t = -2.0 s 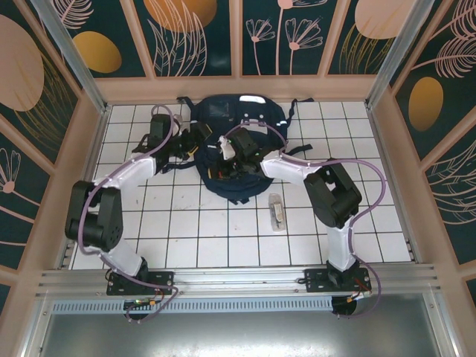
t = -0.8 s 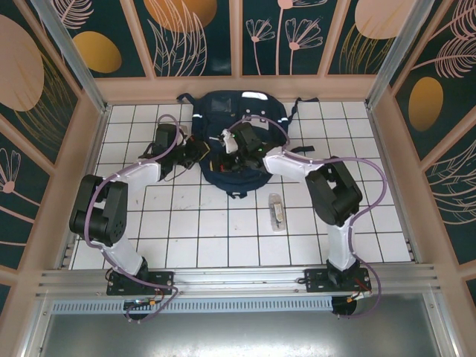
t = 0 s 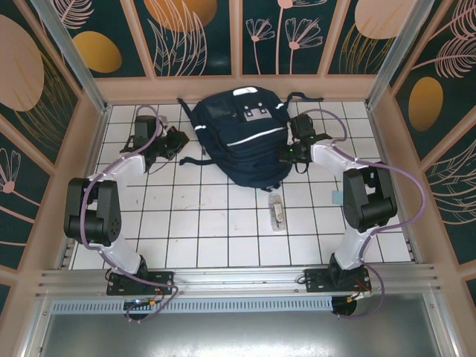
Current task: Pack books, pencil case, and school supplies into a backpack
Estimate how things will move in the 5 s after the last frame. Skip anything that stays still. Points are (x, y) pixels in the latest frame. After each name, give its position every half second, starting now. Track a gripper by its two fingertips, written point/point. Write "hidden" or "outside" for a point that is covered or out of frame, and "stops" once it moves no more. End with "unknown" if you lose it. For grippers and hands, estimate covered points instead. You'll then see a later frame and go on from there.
navy backpack: (244, 135) (228, 136) (218, 136) (219, 137) (222, 138) (214, 138) (209, 139) (205, 145) stops
left gripper: (187, 137)/(186, 142) (193, 142)/(188, 158) (199, 148)/(194, 167) (207, 155)/(203, 164) (210, 157)/(207, 165) (205, 155)/(202, 162) (197, 156)/(195, 162) (188, 159)/(186, 165) (199, 134)/(199, 140) (213, 146)/(212, 151) (223, 164)/(220, 168)
right gripper: (280, 154)/(280, 160) (240, 155)/(241, 162) (214, 158)/(215, 165) (212, 165)/(213, 171) (226, 171)/(227, 176) (238, 157)/(240, 162) (242, 151)/(244, 156) (257, 141)/(257, 147) (242, 144)/(243, 150) (243, 154)/(244, 160) (248, 162)/(249, 167)

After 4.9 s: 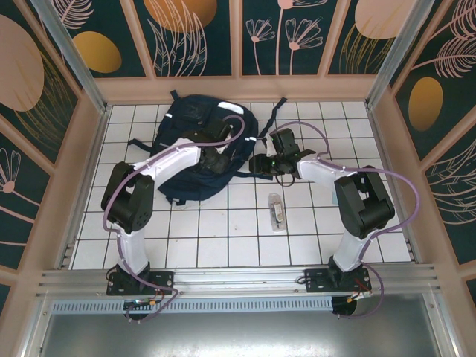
navy backpack: (204, 147) (199, 143) (204, 148) (206, 151) (207, 152) (209, 153) (211, 152) stops
right gripper: (249, 162)/(250, 168) (245, 160)/(246, 165) (230, 155)/(232, 161) (224, 153)/(226, 159) (223, 156)/(226, 162) (223, 158)/(226, 164) (224, 158)/(226, 164) (224, 158)/(226, 164) (227, 157)/(229, 163) (232, 158)/(235, 164) (232, 160)/(236, 167)

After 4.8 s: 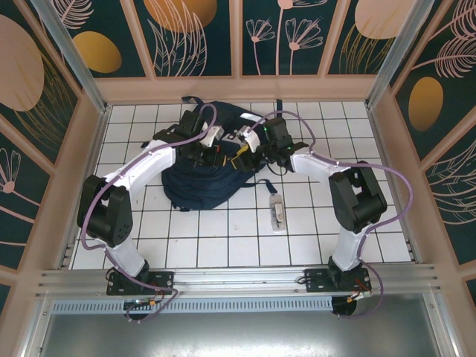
left gripper: (225, 158)/(224, 164) (226, 156)/(224, 161) (228, 155)/(227, 161) (230, 154)/(228, 160) (223, 153)/(222, 159) (212, 152)/(212, 158) (204, 154)/(204, 160) (203, 168)/(204, 174) (202, 166)/(204, 171) (203, 166)/(205, 170) (207, 163)/(208, 169)
right gripper: (231, 161)/(235, 167) (232, 160)/(237, 167) (232, 169)/(236, 176) (234, 163)/(237, 170) (235, 158)/(237, 165) (235, 160)/(236, 166) (234, 163)/(235, 169) (234, 172)/(234, 178) (239, 157)/(240, 164) (242, 147)/(242, 154) (239, 150)/(239, 156)

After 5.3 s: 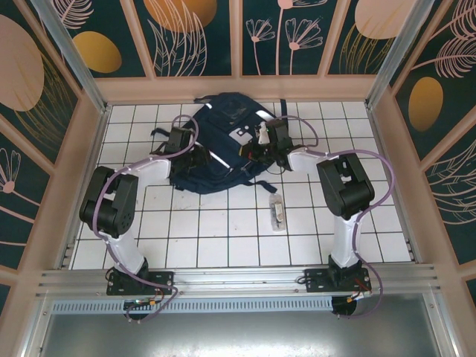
left gripper: (210, 154)/(210, 159) (219, 151)/(218, 157) (220, 164)/(220, 170) (221, 169)/(221, 174) (220, 167)/(219, 172) (218, 166)/(218, 170) (218, 165)/(217, 168) (217, 164)/(217, 168) (216, 165)/(216, 169) stops
right gripper: (241, 150)/(240, 155) (232, 150)/(231, 155) (229, 149)/(229, 154) (227, 148)/(227, 154) (226, 149)/(226, 154) stops

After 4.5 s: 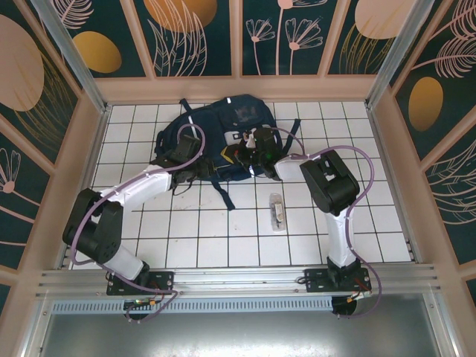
navy backpack: (216, 139) (217, 139) (217, 139) (218, 138) (222, 137) (215, 141) (218, 147) (219, 147) (221, 145) (220, 148) (216, 151)
left gripper: (214, 167)/(214, 170) (215, 167)/(215, 171) (216, 168)/(215, 172) (211, 167)/(210, 171) (203, 164)/(202, 169) (215, 170)/(215, 176) (232, 173)/(230, 179) (230, 174)/(229, 180) (217, 172)/(217, 178) (217, 172)/(217, 178) (241, 173)/(240, 179)
right gripper: (223, 151)/(223, 156) (223, 151)/(223, 156) (224, 150)/(224, 156) (226, 151)/(226, 155) (232, 149)/(231, 153) (237, 137)/(236, 142) (247, 142)/(248, 152) (244, 149)/(244, 157) (245, 149)/(244, 155) (252, 133)/(250, 139) (253, 127)/(251, 133)

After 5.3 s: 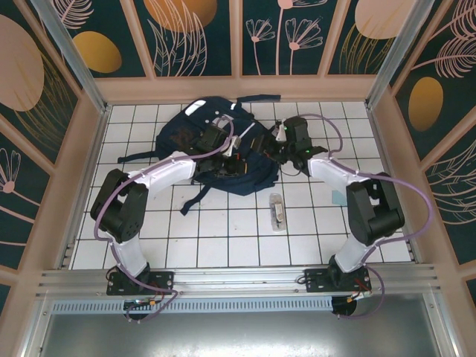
navy backpack: (219, 145) (214, 145) (210, 144) (204, 144) (213, 150) (214, 149) (218, 147) (222, 146) stops
left gripper: (246, 165)/(245, 171) (233, 167)/(232, 173) (219, 170)/(219, 176) (214, 170)/(213, 176) (234, 173)/(234, 180) (213, 178)/(211, 184) (201, 168)/(200, 174) (215, 154)/(215, 160) (250, 156)/(249, 161) (255, 157)/(252, 163) (255, 163)/(252, 168)
right gripper: (254, 141)/(251, 147) (255, 141)/(252, 147) (256, 141)/(254, 147) (252, 142)/(251, 148) (240, 144)/(239, 149) (243, 146)/(241, 151) (245, 138)/(243, 143) (249, 132)/(248, 137) (263, 134)/(262, 140) (265, 132)/(265, 138) (280, 123)/(279, 129)

